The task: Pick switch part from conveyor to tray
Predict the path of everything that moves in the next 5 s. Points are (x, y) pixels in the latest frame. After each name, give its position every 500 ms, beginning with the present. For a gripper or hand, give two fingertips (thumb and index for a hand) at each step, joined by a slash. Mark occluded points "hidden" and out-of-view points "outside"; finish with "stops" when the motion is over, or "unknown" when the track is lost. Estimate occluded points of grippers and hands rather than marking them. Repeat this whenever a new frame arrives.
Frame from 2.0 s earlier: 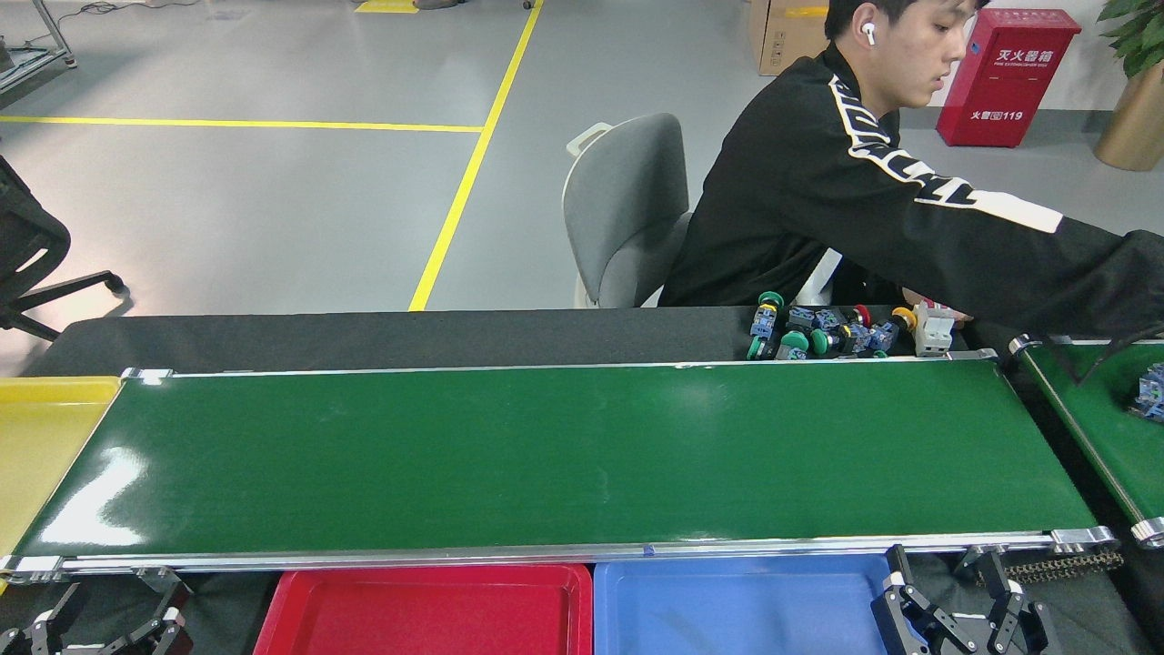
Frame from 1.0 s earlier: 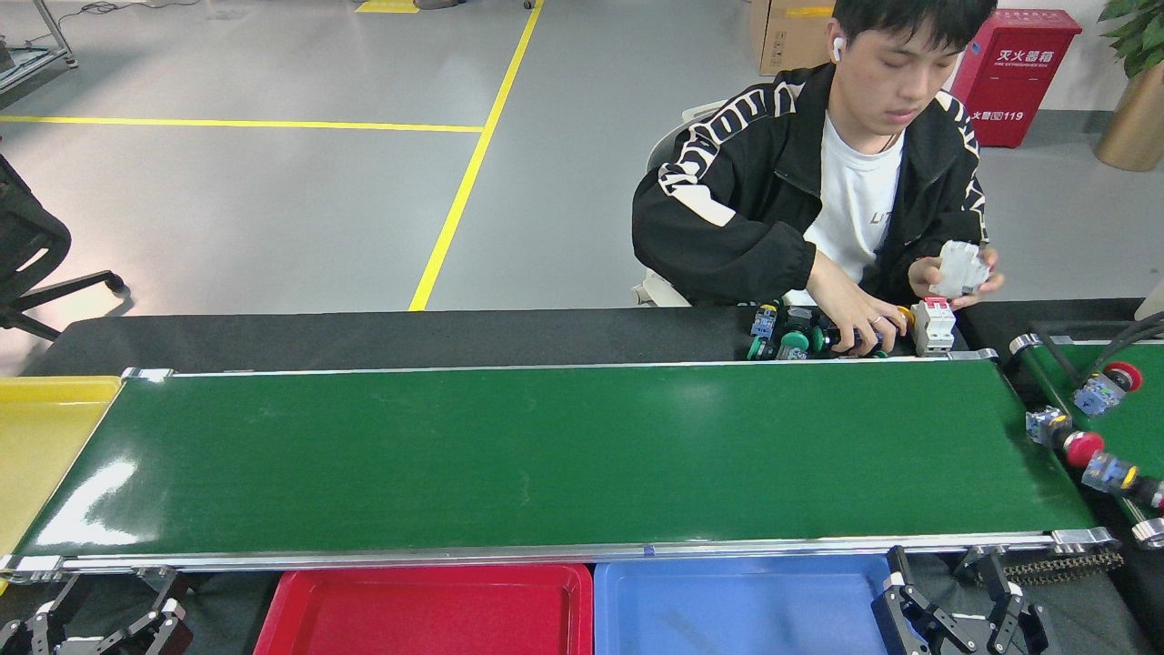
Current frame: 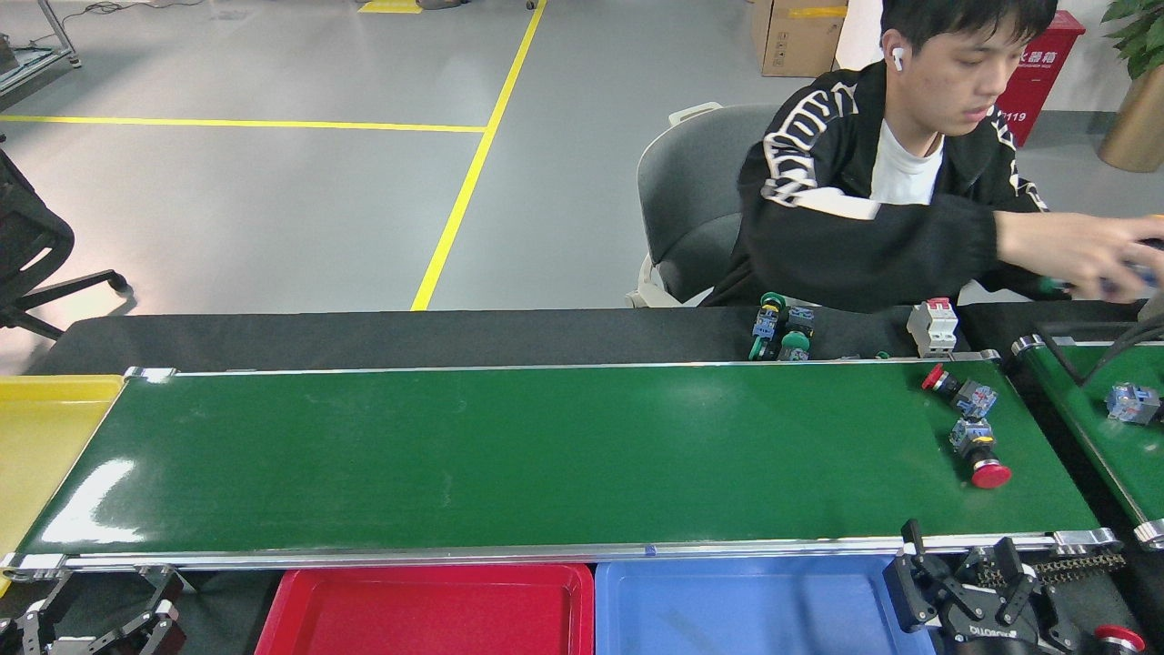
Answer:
red push-button switch: (980, 453) (943, 453) (913, 444) (775, 447) (546, 571) hidden hidden hidden hidden hidden hidden
red push-button switch: (958, 389) (927, 391) (894, 393) (856, 393) (819, 394) (785, 395) (749, 395) (719, 396) (689, 397) (670, 397) (611, 377)
red push-button switch: (1140, 404) (1105, 410) (1020, 426) (975, 423) (938, 422) (902, 424) (863, 423) (830, 424) (798, 426) (775, 429) (718, 428)
white circuit breaker: hidden (1155, 384) hidden (1109, 408) (1071, 418) (1042, 428) (1006, 431) (975, 434) (943, 437) (926, 444) (869, 437)
white circuit breaker: (933, 327) (937, 329) (938, 334) (932, 329) (938, 323) (1008, 282) hidden hidden hidden hidden (1133, 424)
yellow push-button switch: (1137, 273) hidden hidden hidden (1153, 418) (1156, 440) (1133, 453) (1073, 462) (976, 483) (955, 495) (896, 486)
green push-button switch: (1073, 284) hidden hidden (1142, 375) (1128, 391) (1115, 408) (1070, 426) (1030, 432) (1002, 437) (986, 447) (925, 440)
red push-button switch: hidden hidden hidden hidden (1144, 375) (1135, 385) (1119, 402) (1083, 435) (1040, 455) (1022, 467) (962, 458)
red push-button switch: hidden hidden hidden hidden hidden hidden (1159, 377) (1151, 384) (1138, 397) (1135, 420) (1067, 426)
green push-button switch: (766, 324) (769, 324) (772, 325) (767, 324) (769, 324) (769, 327) (774, 332) (799, 338) (877, 311) hidden hidden
green push-button switch: (797, 335) (800, 335) (802, 336) (798, 335) (799, 335) (800, 335) (803, 335) (823, 333) (906, 320) hidden hidden
hand on the left: (1162, 227)/(1162, 269) outside (1053, 597)/(1069, 640) outside (1128, 258)/(1157, 280) (878, 322)/(861, 341) (812, 341)/(785, 358) (831, 341)/(802, 358) (913, 302)/(891, 329) outside (960, 295)/(942, 331)
hand on the right: outside (964, 324)/(980, 346) outside (913, 302)/(946, 326) (923, 299)/(950, 326) (979, 264)/(1029, 282) outside outside (1059, 269)/(1084, 291) outside (1046, 311)/(1058, 327)
robot's left gripper: (82, 582)/(174, 583) (86, 582)/(178, 583) (88, 581)/(179, 582) (88, 581)/(179, 582) (84, 582)/(176, 582) (85, 584)/(177, 583) (90, 586)/(181, 588) (92, 584)/(182, 586) (92, 584)/(183, 586) (135, 553)/(222, 561) (116, 560)/(205, 564)
robot's right gripper: (1002, 546)/(914, 530) (1008, 473)/(927, 455) (904, 440)/(903, 440) (784, 430)/(784, 430) (581, 519)/(519, 573) (694, 417)/(621, 438) (892, 513)/(807, 508) (850, 438)/(771, 429) (735, 405)/(664, 409) (690, 395)/(671, 396) (625, 383)/(624, 383)

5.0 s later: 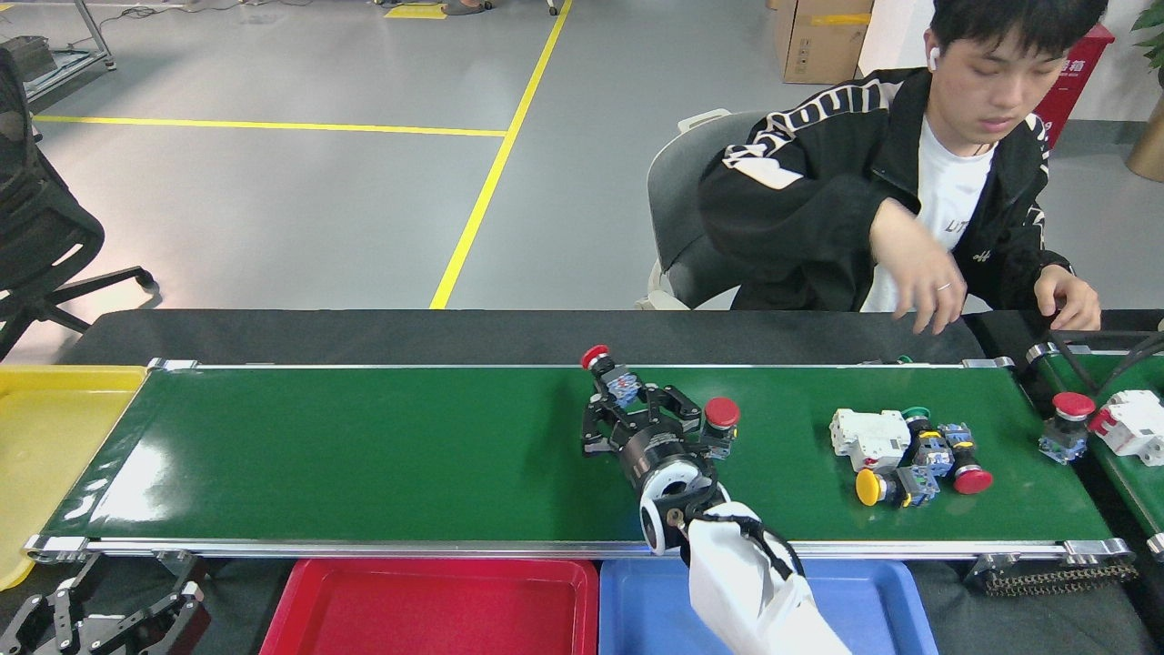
red push-button switch: (611, 377) (487, 566) (479, 647) (477, 650) stops
red push-button switch: (718, 428) (663, 424) (616, 426) (573, 428) (540, 429) (501, 431) (457, 435) (400, 457) (338, 601) (360, 627) (387, 637)
white circuit breaker: (869, 437) (812, 429) (767, 428) (728, 429) (695, 431) (652, 427) (610, 429) (568, 434) (538, 438) (506, 441) (467, 443)
white circuit breaker: (1133, 424) (1045, 428) (1000, 429) (962, 433) (931, 435) (888, 431) (845, 429) (800, 429) (774, 436) (743, 440) (705, 442)
yellow push-button switch: (897, 486) (837, 477) (791, 477) (748, 479) (713, 479) (665, 470) (633, 471) (609, 434) (523, 575) (501, 616) (503, 626)
green push-button switch: (926, 440) (868, 431) (822, 429) (781, 431) (748, 433) (707, 429) (661, 424) (616, 424) (589, 429) (557, 432) (519, 434)
red push-button switch: (962, 458) (903, 448) (855, 446) (815, 448) (781, 449) (742, 446) (701, 440) (656, 444) (630, 447) (597, 452) (558, 454)
red push-button switch: (1068, 426) (972, 437) (911, 440) (871, 442) (839, 445) (797, 442) (754, 440) (710, 442) (683, 447) (651, 451) (612, 454)
green push-button switch: hidden (1121, 380) (1087, 384) (1041, 395) (1005, 401) (961, 397) (930, 398) (887, 398) (867, 404) (838, 408) (802, 410)
green push-button switch: hidden (1157, 424) (1113, 422) (1048, 437) (1014, 450) (969, 447) (924, 446) (880, 444) (856, 453) (825, 457) (787, 459)
green push-button switch: hidden (1160, 382) (1141, 384) (1108, 398) (1063, 410) (1012, 433) (966, 433) (922, 433) (899, 442) (870, 448) (832, 449)
green push-button switch: hidden hidden hidden hidden (1151, 389) (1112, 386) (1063, 386) (992, 418) (972, 431) (942, 435) (905, 437)
hand on the left: (960, 295)/(942, 331) (868, 331)/(862, 353) outside (829, 211)/(838, 233) outside outside outside outside outside outside outside
hand on the right: (1046, 311)/(1059, 327) (1011, 307)/(1026, 318) outside (1006, 309)/(1024, 309) (973, 300)/(999, 314) (871, 291)/(912, 292) (801, 297)/(836, 300) (785, 295)/(813, 300) (796, 298)/(822, 302) stops
robot's left gripper: (116, 560)/(205, 564) (75, 582)/(168, 580) (58, 594)/(153, 590) (95, 599)/(184, 607) (331, 480)/(394, 519) (425, 442)/(485, 471) (444, 437)/(496, 455) (436, 449)/(440, 451) (374, 583)/(380, 588) (355, 597)/(412, 647) (164, 597)/(247, 599)
robot's right gripper: (625, 383)/(624, 383) (532, 543)/(473, 609) (601, 466)/(536, 510) (823, 512)/(746, 515) (786, 494)/(708, 499) (711, 461)/(638, 471) (656, 458)/(635, 463) (615, 456)/(610, 458) (563, 569)/(514, 622) (579, 544)/(511, 598) (777, 493)/(701, 503)

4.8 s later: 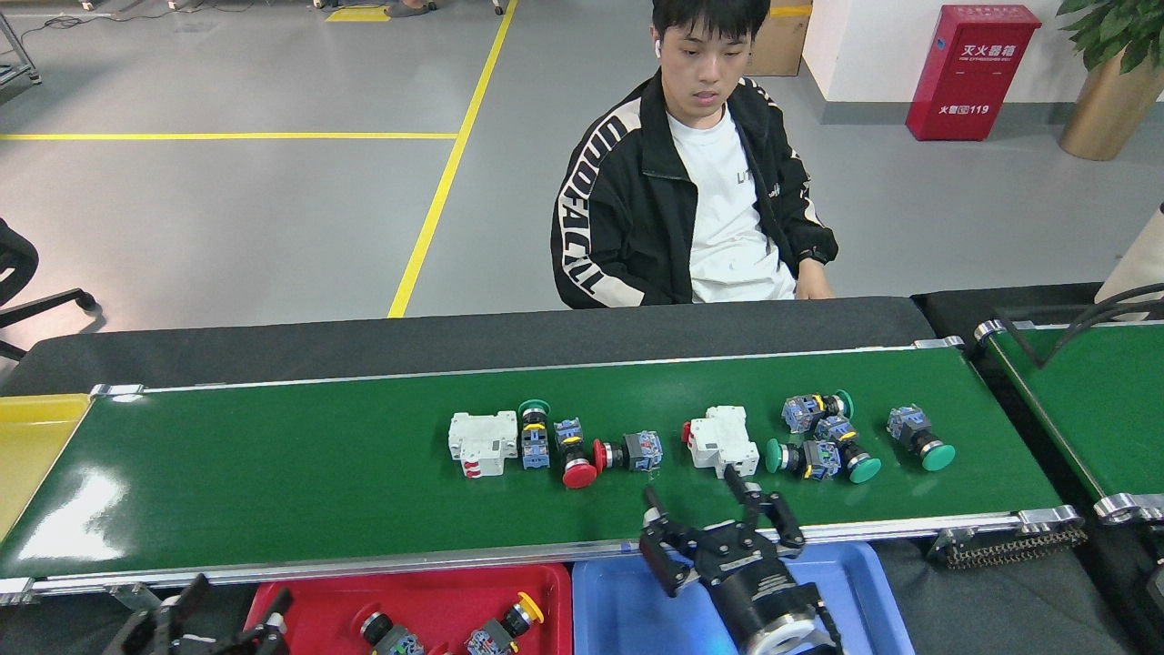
white circuit breaker: (482, 442) (436, 446) (399, 446) (362, 444) (280, 485) (213, 596) (399, 565) (666, 646) hidden hidden hidden
white circuit breaker: (720, 440) (674, 444) (638, 444) (610, 432) (616, 445) (804, 577) (843, 627) (840, 630) (840, 630) (853, 631) (856, 633)
green push-button switch: (535, 433) (488, 437) (452, 440) (421, 439) (388, 442) (349, 447) (320, 446) (280, 449) (240, 453) (220, 446) (192, 439)
red push-button switch: (573, 453) (526, 457) (489, 458) (452, 458) (419, 462) (380, 467) (350, 466) (307, 471) (267, 473) (246, 466) (222, 458)
red push-button switch: (628, 453) (581, 455) (545, 457) (507, 458) (473, 462) (434, 467) (404, 466) (363, 469) (322, 473) (300, 468) (274, 458)
green push-button switch: (817, 409) (772, 411) (738, 411) (705, 410) (675, 413) (643, 415) (615, 417) (576, 419) (537, 422) (515, 422) (482, 419)
green push-button switch: (802, 458) (756, 460) (720, 448) (682, 438) (651, 440) (614, 444) (584, 449) (543, 451) (504, 453) (481, 451) (445, 448)
green push-button switch: (848, 449) (799, 449) (765, 451) (727, 451) (693, 453) (660, 460) (630, 462) (589, 464) (548, 467) (524, 466) (487, 465)
green push-button switch: (920, 437) (874, 437) (838, 438) (802, 440) (770, 442) (736, 447) (708, 451) (665, 453) (626, 455) (602, 457) (558, 443)
hand on the right: (800, 298)/(827, 304) (793, 297)/(820, 302) (793, 297)/(820, 302) (793, 298)/(820, 302) (793, 297)/(820, 302) (793, 297)/(820, 302) (804, 300)/(831, 304) (800, 298)/(827, 304) (800, 298)/(827, 304) (814, 302)/(842, 307) (823, 305)/(850, 309)
robot's left gripper: (202, 585)/(280, 596) (222, 535)/(301, 543) (326, 478)/(397, 487) (369, 436)/(381, 437) (301, 465)/(306, 465) (222, 579)/(228, 580) (409, 550)/(413, 554) (679, 645)/outside (546, 546)/(599, 620) (185, 572)/(265, 586) (188, 494)/(266, 495)
robot's right gripper: (736, 471)/(661, 489) (775, 530)/(697, 542) (697, 453)/(624, 466) (625, 438)/(619, 440) (625, 434)/(615, 439) (833, 581)/(812, 604) (884, 564)/(829, 600) (896, 497)/(822, 500) (892, 488)/(817, 488) (710, 451)/(643, 474) (602, 453)/(543, 486)

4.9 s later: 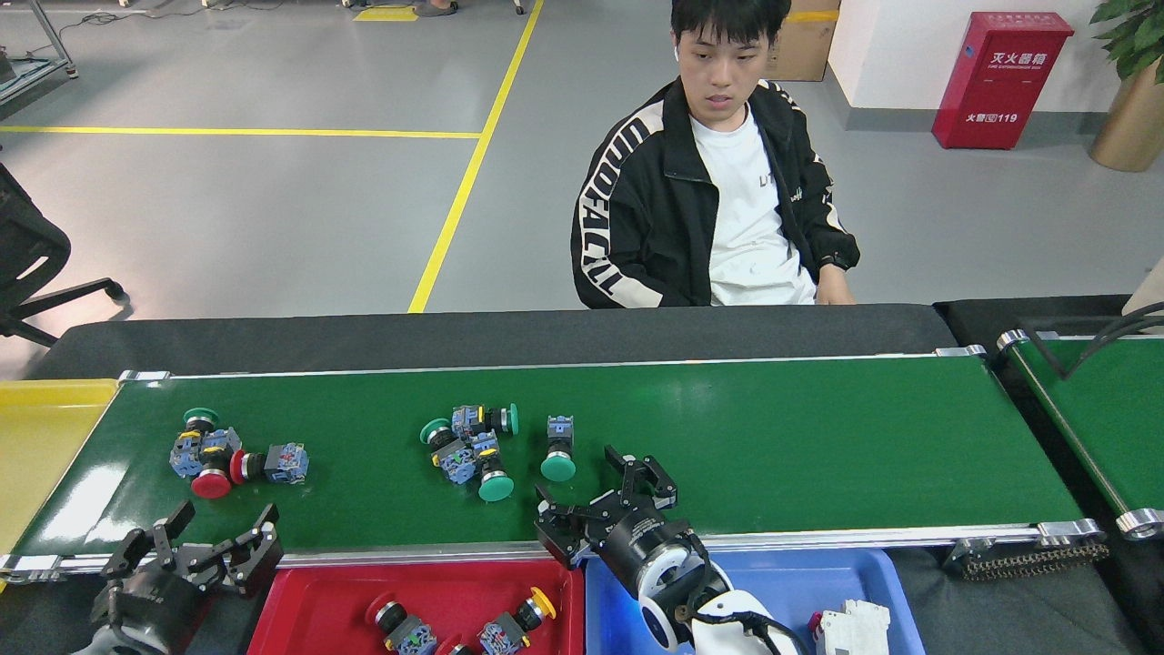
red push-button switch: (402, 628) (419, 617) (429, 611) (418, 618) (400, 630) (392, 632) (388, 634) (377, 639) (366, 644) stops
white circuit breaker: (853, 631) (873, 639) (885, 642) (872, 636) (853, 630) (853, 630) (849, 629) (841, 626) stops
green push-button switch: (193, 442) (190, 426) (174, 416) (118, 428) (39, 457) (4, 476) (1, 475) (0, 475) hidden hidden hidden
red push-button switch: (216, 462) (247, 437) (258, 419) (281, 466) (412, 580) (457, 589) (466, 585) (440, 590) (407, 595) stops
red push-button switch: (269, 464) (297, 431) (310, 411) (274, 426) (215, 438) (181, 438) (140, 442) (91, 451) (37, 468) (2, 492) (2, 493)
green push-button switch: (484, 420) (472, 415) (451, 412) (401, 416) (345, 424) (311, 425) (271, 428) (228, 432) (195, 434) (181, 436) (142, 438)
green push-button switch: (447, 449) (435, 442) (412, 437) (360, 443) (301, 453) (266, 454) (224, 458) (179, 454) (137, 445) (178, 473) (368, 569)
green push-button switch: (489, 466) (473, 459) (449, 455) (397, 460) (340, 468) (304, 469) (261, 472) (211, 473) (163, 472) (195, 512) (364, 630)
green push-button switch: (558, 448) (554, 419) (555, 395) (562, 430) (540, 558) (539, 581) (564, 557) (510, 593) (440, 635) stops
hand on the left: outside outside outside outside outside outside outside (659, 300)/(657, 333) (584, 325)/(574, 351) (662, 300)/(658, 311) outside
hand on the right: (818, 304)/(846, 307) (846, 310)/(873, 316) (862, 314)/(890, 320) (843, 308)/(871, 313) (819, 301)/(846, 306) (821, 302)/(848, 307) (814, 301)/(841, 307) (806, 300)/(833, 306) outside (764, 297)/(780, 300) outside
robot's left gripper: (194, 512)/(272, 516) (197, 451)/(260, 450) (276, 425)/(279, 425) (261, 480)/(265, 481) (386, 577)/(427, 629) (267, 541)/(333, 578) (172, 530)/(250, 531) (166, 473)/(240, 466) (161, 461)/(168, 461) (129, 487)/(136, 488) (363, 594)/(369, 600)
robot's right gripper: (606, 455)/(545, 488) (565, 409)/(528, 429) (551, 406)/(546, 409) (508, 380)/(503, 384) (543, 587)/(538, 601) (551, 579)/outside (557, 590)/outside (548, 593)/outside (546, 516)/(499, 589) (858, 419)/(785, 421) (995, 522)/(908, 514)

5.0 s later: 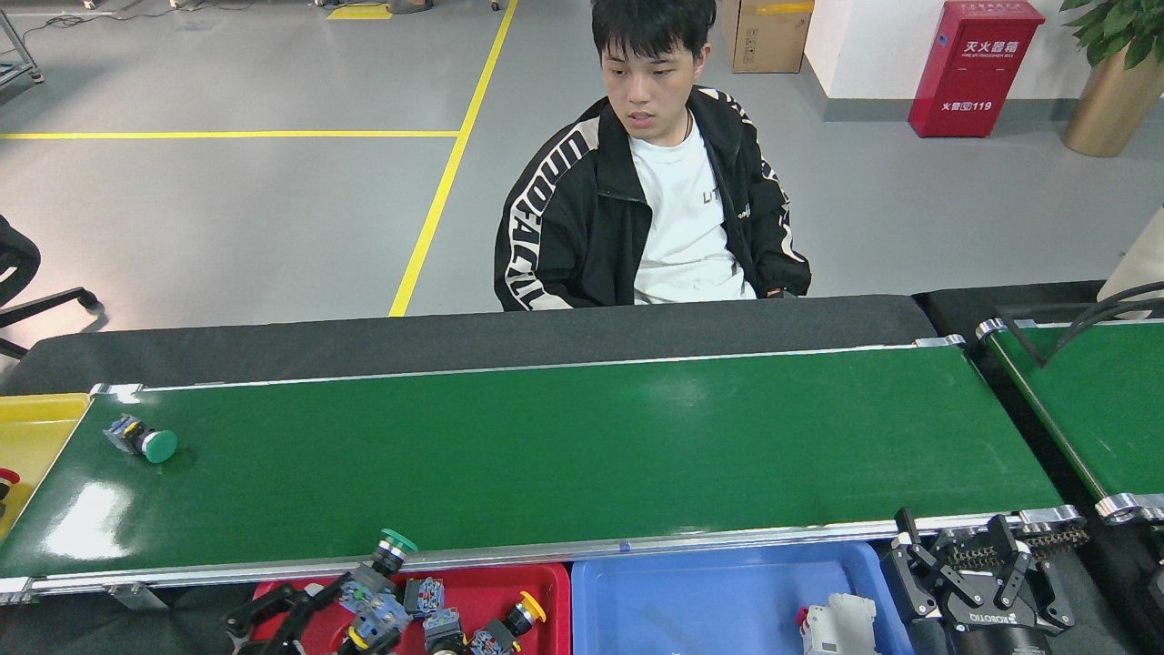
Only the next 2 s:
green push-button switch: (140, 438) (109, 437) (74, 438) (39, 457) (38, 458)
green push-button switch: (373, 571) (412, 606) (422, 613) stops
hand on the left: outside outside (682, 300)/(691, 307) (559, 270)/(554, 291) (101, 365)/(38, 356)
robot's left gripper: (377, 600)/(383, 607) (332, 580)/(387, 644) (110, 603)/(192, 621) (79, 620)/(164, 618) (72, 618)/(159, 614)
robot's right gripper: (996, 522)/(909, 515) (1000, 519)/(912, 511) (999, 519)/(912, 511) (1000, 519)/(913, 511) (991, 545)/(903, 541)

